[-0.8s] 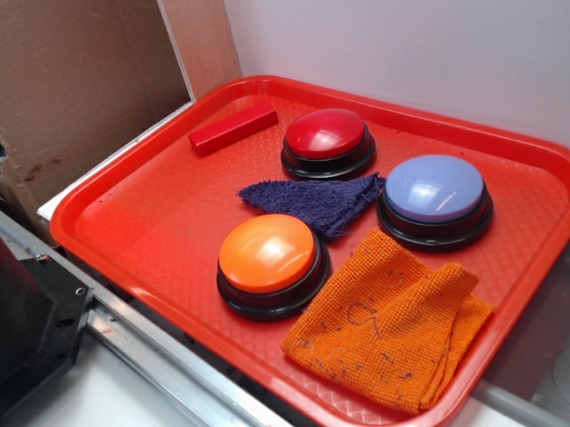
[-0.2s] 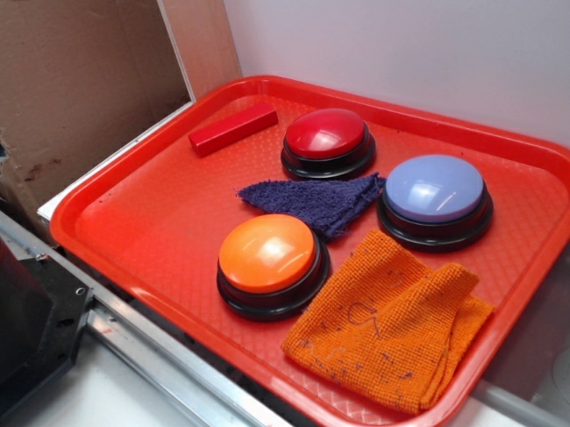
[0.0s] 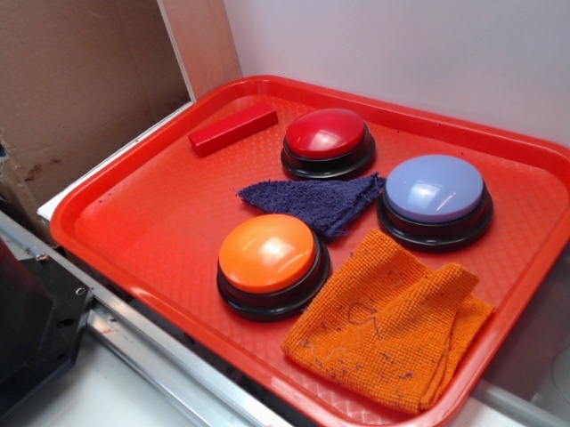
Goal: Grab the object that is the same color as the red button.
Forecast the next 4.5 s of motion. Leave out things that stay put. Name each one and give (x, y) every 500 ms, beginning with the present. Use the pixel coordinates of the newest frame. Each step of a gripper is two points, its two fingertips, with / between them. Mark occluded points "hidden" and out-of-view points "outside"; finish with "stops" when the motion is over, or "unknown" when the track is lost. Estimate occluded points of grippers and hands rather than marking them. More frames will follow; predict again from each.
red rectangular block: (232, 129) (232, 129) (232, 129) (232, 129) (232, 129) (232, 129) (235, 130) (233, 128) (212, 108) (191, 88)
robot's right gripper: outside outside outside (190, 29)/(214, 55) (201, 93)/(228, 116) (202, 128)/(227, 153) (209, 145)/(230, 170) (210, 152)/(227, 173) (205, 154)/(224, 173) (164, 110)/(187, 125)

